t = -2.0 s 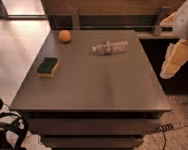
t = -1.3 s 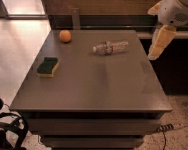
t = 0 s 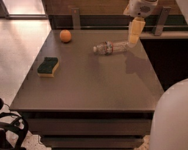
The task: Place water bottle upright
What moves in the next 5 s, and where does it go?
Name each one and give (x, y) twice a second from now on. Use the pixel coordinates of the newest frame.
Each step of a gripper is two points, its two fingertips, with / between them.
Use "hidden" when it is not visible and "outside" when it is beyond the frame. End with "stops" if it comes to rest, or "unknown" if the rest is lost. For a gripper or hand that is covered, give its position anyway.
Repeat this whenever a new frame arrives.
robot gripper: (131, 46)/(124, 13) (127, 49)/(120, 19) (123, 52)/(115, 24) (126, 55)/(121, 26) (126, 55)/(121, 26) (122, 55)/(116, 28) (119, 55)/(112, 30) (115, 57)/(108, 33) (110, 59)/(105, 40) (109, 56)/(106, 43) (108, 55)/(106, 43)

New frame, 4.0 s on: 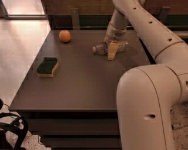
clear plastic water bottle: (112, 47) (112, 48) (111, 47) (111, 47) (109, 41) (108, 32) (110, 26) (113, 20) (113, 20) (112, 21) (111, 23)
robot gripper: (110, 59)/(105, 40) (109, 56)/(106, 43) (108, 55)/(106, 43) (108, 55)/(105, 43) (105, 48)/(104, 36) (103, 39)/(103, 26) (104, 33)/(106, 19) (106, 27)/(109, 13) (105, 26)/(109, 12) (103, 27)/(108, 13) (102, 28)/(109, 16)

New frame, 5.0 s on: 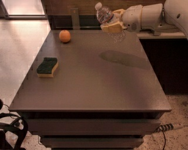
clear plastic water bottle: (111, 23) (113, 27) (114, 28) (114, 29) (111, 29) (111, 31) (112, 32) (114, 34) (114, 36) (113, 36) (111, 36)
robot gripper: (102, 28)/(109, 16) (104, 29)/(112, 19) (106, 30)/(114, 21) (106, 30)/(114, 22) (104, 30)/(112, 22) (104, 31)/(113, 24) (105, 33)/(114, 25) (107, 34)/(116, 27) (108, 36)/(116, 29) (106, 36)/(114, 29) (105, 36)/(113, 30)

